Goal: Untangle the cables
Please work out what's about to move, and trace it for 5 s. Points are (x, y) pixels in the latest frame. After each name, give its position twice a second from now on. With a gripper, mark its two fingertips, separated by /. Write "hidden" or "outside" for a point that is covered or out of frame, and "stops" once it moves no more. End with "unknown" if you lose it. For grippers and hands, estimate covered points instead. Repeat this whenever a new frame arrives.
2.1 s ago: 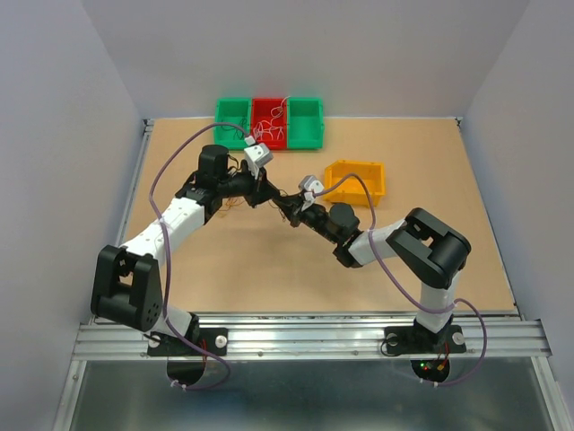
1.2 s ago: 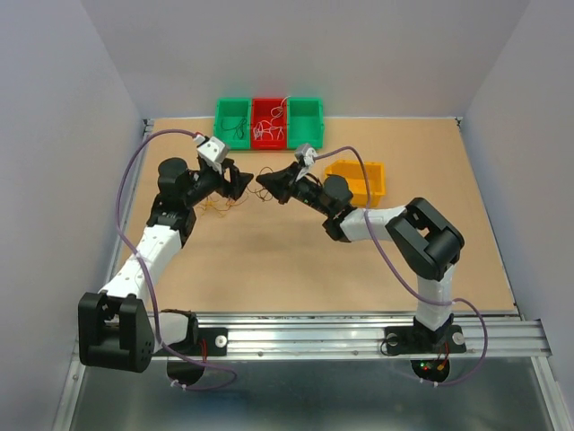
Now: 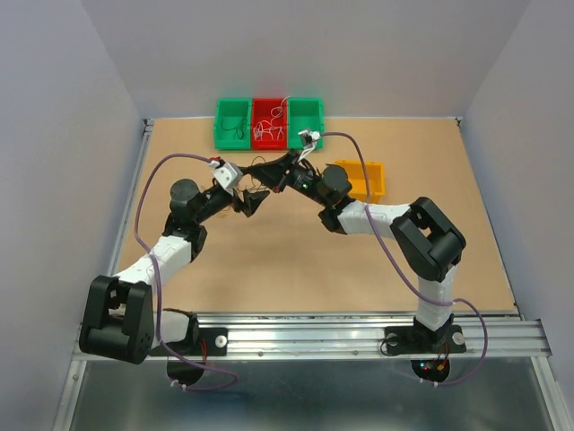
black cable: (256, 178) (255, 174) (249, 167) (243, 148) (238, 124) (235, 127) stops
robot's left gripper: (251, 169)/(269, 190) (261, 176)/(261, 177) (257, 173)/(257, 173) (247, 137)/(247, 137) (236, 111)/(236, 111) (229, 118)/(245, 124) (204, 123)/(228, 136) (205, 189)/(226, 202) (200, 187)/(222, 199) (202, 193)/(223, 205) (202, 194)/(222, 205)
robot's right gripper: (247, 167)/(247, 167) (246, 168)/(246, 168) (250, 178)/(255, 174) (264, 184)/(273, 179) (278, 181)/(289, 176) (281, 179)/(293, 175) (269, 186)/(283, 180) (257, 198)/(269, 193) (245, 197)/(257, 194) (248, 201)/(248, 201) (243, 196)/(252, 194)

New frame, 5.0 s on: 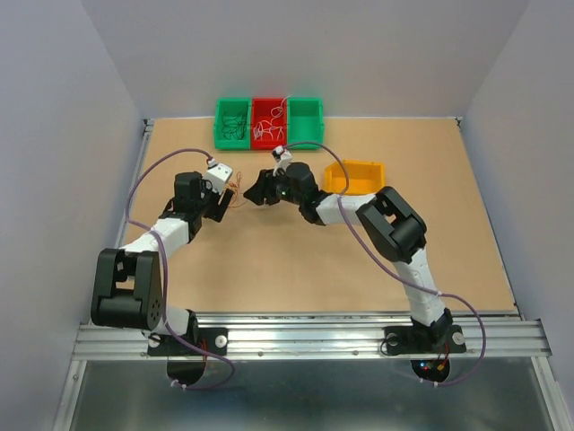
red cable: (231, 192) (231, 192) (242, 196) (247, 198) (248, 198) (264, 198) (281, 205) (252, 222) (237, 215) (219, 203) (269, 193)
yellow cable: (216, 200) (216, 200) (230, 202) (235, 204) (230, 201) (217, 196) (209, 195) (217, 194) (228, 173) (220, 148) (184, 109)
yellow cable: (222, 198) (222, 198) (234, 201) (239, 203) (237, 201) (238, 198) (243, 202) (232, 210) (234, 198) (226, 187) (223, 155)
robot's left gripper: (202, 194)/(223, 205) (203, 194)/(220, 204) (203, 195)/(217, 203) (199, 193)/(217, 203) (210, 194)/(210, 194) (156, 178)/(156, 178) (166, 175)/(166, 175) (203, 164)/(203, 164) (222, 138)/(222, 138) (213, 95)/(213, 95) (138, 43)/(138, 43)
robot's right gripper: (243, 196)/(252, 193) (237, 198)/(246, 197) (253, 197)/(253, 197) (260, 187)/(260, 187) (261, 189)/(261, 189) (312, 179)/(312, 179) (363, 187)/(363, 187) (302, 221)/(315, 209) (242, 211)/(250, 192) (226, 205)/(226, 205) (276, 194)/(276, 194)

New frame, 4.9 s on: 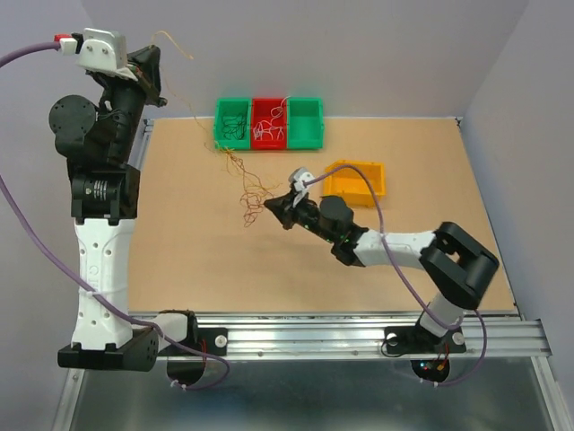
red cable: (252, 196) (377, 176) (340, 212) (313, 262) (299, 270) (294, 270) stops
yellow cable: (196, 115) (108, 67) (165, 115) (207, 183) (222, 190) (236, 187) (241, 178) (248, 184) (279, 180) (295, 182) (295, 188)
yellow cable: (235, 165) (149, 87) (198, 134) (214, 205) (261, 231) (283, 238) stops
robot's left gripper: (153, 45)/(153, 45) (57, 42)/(57, 42) (132, 87)/(132, 87) (208, 138)/(208, 138) (222, 145)/(222, 145) (234, 151)/(234, 151) (234, 153)/(234, 153) (235, 152)/(235, 152) (264, 173)/(264, 173) (285, 184)/(285, 184) (282, 179)/(282, 179)
robot's right gripper: (266, 200)/(266, 200) (384, 175)/(384, 175) (365, 192)/(365, 192) (313, 234)/(318, 225) (273, 220)/(282, 202) (233, 209)/(243, 189) (231, 207)/(238, 191) (242, 198)/(242, 198) (282, 177)/(282, 177) (297, 173)/(297, 173) (290, 183)/(290, 183)

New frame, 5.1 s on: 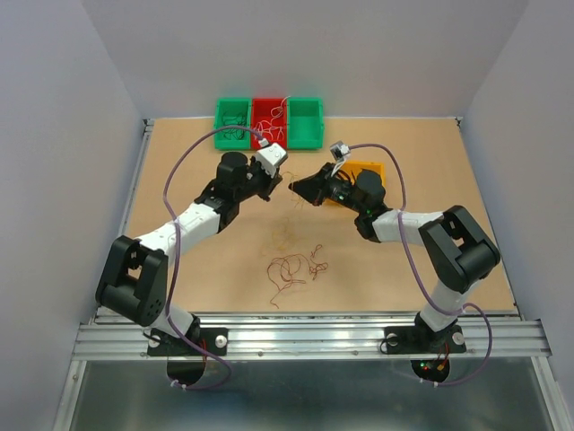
yellow cable: (295, 189) (298, 192) (298, 195) (300, 199) (304, 158) (307, 130) (310, 115) (307, 123) (305, 129) stops
robot's left gripper: (282, 177)/(282, 177) (274, 178)/(274, 178) (276, 173)/(276, 173) (276, 175)/(281, 180) (249, 157)/(274, 172) (244, 155)/(270, 169) stops
robot's right gripper: (288, 185)/(288, 185) (287, 190)/(288, 188) (287, 190)/(289, 187) (289, 185)/(289, 185) (296, 151)/(296, 151) (305, 121)/(305, 121) (308, 107)/(308, 107) (302, 108)/(314, 109) (303, 113)/(317, 114) (300, 107)/(318, 107) (305, 124)/(322, 124)

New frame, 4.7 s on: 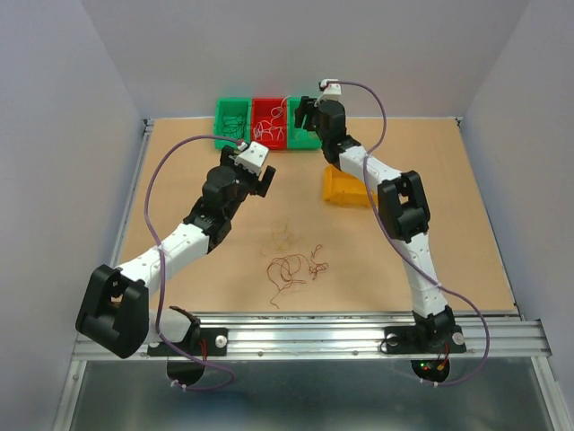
yellow cable: (283, 238) (283, 238) (283, 238) (283, 238) (283, 238) (283, 238) (283, 238) (283, 238) (282, 238) (282, 236) (283, 214)
robot's left gripper: (242, 155)/(268, 168) (242, 156)/(268, 169) (242, 156)/(268, 170) (243, 156)/(269, 170) (244, 157)/(269, 171) (244, 159)/(269, 172) (253, 160)/(277, 176) (271, 192)/(288, 212) (275, 218)/(285, 240) (279, 241)/(280, 242) (276, 206)/(276, 206)
robot's right gripper: (298, 110)/(315, 110) (308, 131)/(323, 132) (305, 131)/(318, 133) (306, 133)/(313, 135) (307, 131)/(307, 131) (305, 119)/(305, 119) (302, 128)/(317, 129) (323, 132)/(343, 129) (324, 145)/(345, 141) (324, 147)/(345, 143) (305, 169)/(321, 156)

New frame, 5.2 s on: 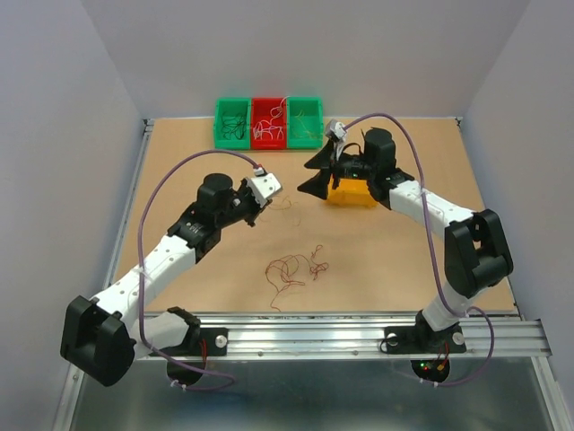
yellow cable: (283, 207) (285, 212) (290, 216) (291, 192) (292, 133) (303, 119) (307, 122) stops
robot's left gripper: (272, 200)/(272, 200) (273, 205)/(273, 205) (277, 211)/(277, 211) (253, 186)/(272, 207) (218, 164)/(246, 180) (219, 164)/(246, 179) (219, 164)/(246, 179) (223, 168)/(249, 184) (276, 208)/(287, 235) (288, 237)/(292, 260) (293, 255)/(293, 255)
robot's right gripper: (298, 188)/(303, 167) (286, 210)/(286, 185) (277, 209)/(279, 193) (278, 193)/(278, 193) (293, 131)/(293, 131) (317, 106)/(317, 106) (309, 112)/(322, 112) (304, 105)/(323, 105) (311, 152)/(339, 145) (321, 183)/(348, 174) (332, 186)/(360, 178)

